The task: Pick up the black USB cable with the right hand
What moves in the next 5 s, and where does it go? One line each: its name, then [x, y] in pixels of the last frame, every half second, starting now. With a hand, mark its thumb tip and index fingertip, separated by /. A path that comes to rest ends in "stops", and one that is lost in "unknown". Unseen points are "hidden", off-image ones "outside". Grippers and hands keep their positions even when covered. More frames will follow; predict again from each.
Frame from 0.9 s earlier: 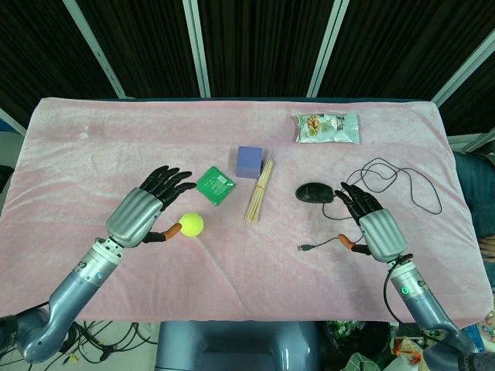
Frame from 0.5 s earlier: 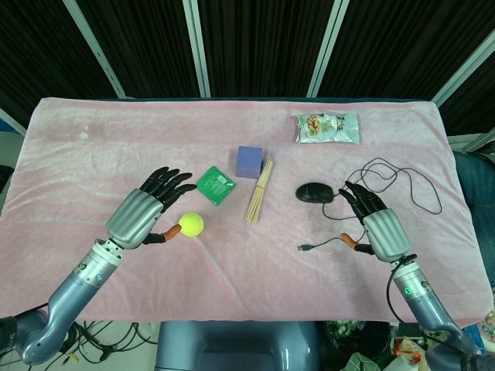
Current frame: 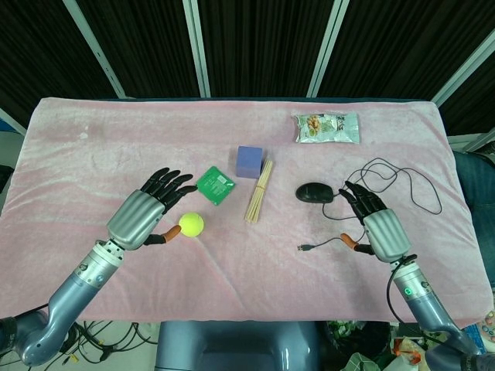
left robot hand: [179, 226]/[197, 188] [130, 223]/[141, 182] [77, 228]/[80, 184] [47, 243]/[46, 201] [33, 250]/[30, 209] [33, 250]/[30, 208] [33, 249]/[29, 207] [32, 248]/[28, 206] [30, 247]/[26, 206] [32, 247]/[27, 206] [35, 247]/[30, 206]
right robot hand: [342, 234]/[339, 189] [339, 248]/[333, 203] [332, 258]/[324, 217] [320, 258]/[313, 232] [313, 256]/[308, 240] [313, 254]/[309, 240] [311, 253]/[308, 243] [307, 253]/[306, 246] [306, 252]/[305, 246] [306, 248]/[304, 241] [306, 247]/[305, 239]

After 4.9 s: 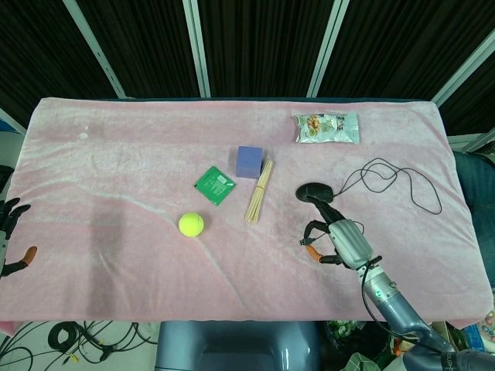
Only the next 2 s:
black USB cable plug: [307, 241] [303, 248] [304, 254] [308, 267] [309, 281]
right robot hand: [307, 246]/[306, 238] [304, 253]/[302, 244] [305, 259]/[302, 250] [310, 271]/[307, 263] [310, 285]/[307, 277]

